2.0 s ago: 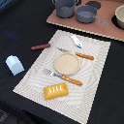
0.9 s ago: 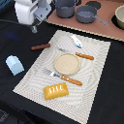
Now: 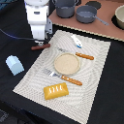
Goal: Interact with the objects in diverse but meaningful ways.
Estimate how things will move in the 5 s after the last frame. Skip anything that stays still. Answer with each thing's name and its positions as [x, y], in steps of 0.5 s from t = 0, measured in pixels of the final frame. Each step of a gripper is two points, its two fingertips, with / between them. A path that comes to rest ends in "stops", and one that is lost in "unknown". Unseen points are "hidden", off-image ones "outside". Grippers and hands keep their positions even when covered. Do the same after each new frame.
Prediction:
brown toy sausage: [41, 47] [41, 47] [41, 47] [41, 48] [41, 49] [41, 47] [44, 39] [51, 30] [50, 36] [41, 55] [41, 67]
gripper: [41, 42]/[41, 31] [42, 46]/[40, 35] [42, 50]/[40, 39] [41, 51]/[40, 41] [40, 51]/[40, 46] [40, 49]/[40, 46] [42, 39]/[42, 37] [49, 30]/[48, 28] [48, 35]/[47, 32] [39, 56]/[39, 52] [38, 73]/[38, 70]

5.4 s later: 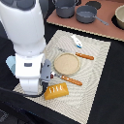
brown toy sausage: [40, 77] [38, 82] [38, 83] stops
gripper: [38, 77]/[39, 74] [35, 82]/[36, 79] [37, 85]/[39, 74] [33, 83]/[36, 65] [21, 66]/[25, 49] [14, 56]/[16, 40] [16, 58]/[10, 43] [19, 63]/[11, 49] [18, 67]/[10, 54] [16, 68]/[8, 56] [17, 69]/[9, 57]

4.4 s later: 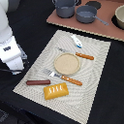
light blue milk carton: [15, 65] [15, 65] [16, 65] [25, 59] [41, 46] [54, 36] [62, 29] [64, 27] [63, 29] [61, 32] [61, 34]
gripper: [16, 68]/[8, 56] [17, 69]/[9, 57] [16, 67]/[11, 59] [27, 62]/[21, 55] [44, 47]/[36, 42] [58, 37]/[50, 32] [67, 29]/[59, 25] [67, 29]/[62, 23] [65, 31]/[61, 25] [64, 34]/[59, 27] [63, 36]/[58, 29]

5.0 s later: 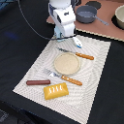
gripper: [63, 36]/[58, 29] [63, 37]/[58, 29] [67, 29]/[61, 20] [72, 24]/[67, 15] [70, 24]/[76, 14] [70, 27]/[82, 18] [71, 31]/[86, 25] [69, 34]/[84, 29] [71, 38]/[86, 33] [70, 41]/[84, 37] [71, 42]/[84, 38]

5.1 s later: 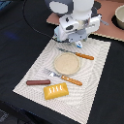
white and blue toy fish: [77, 41] [76, 41] [76, 41] [74, 40] [69, 36] [64, 32] [55, 35] [44, 41] [33, 49] [32, 51] [33, 53]
gripper: [71, 42]/[85, 38] [72, 42]/[85, 38] [75, 41]/[81, 40] [72, 39]/[77, 38] [71, 29]/[77, 28] [63, 27]/[70, 26] [52, 32]/[59, 32] [42, 39]/[48, 39] [32, 47]/[38, 47] [30, 49]/[36, 50] [28, 48]/[40, 49]

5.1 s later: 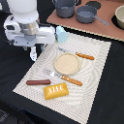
gripper: [27, 48]/[42, 48] [26, 41]/[43, 42] [27, 34]/[47, 35] [23, 34]/[46, 30] [18, 33]/[41, 24] [17, 39]/[43, 28] [26, 50]/[51, 38] [38, 65]/[61, 53] [44, 73]/[64, 59] [49, 75]/[62, 58] [54, 77]/[57, 59]

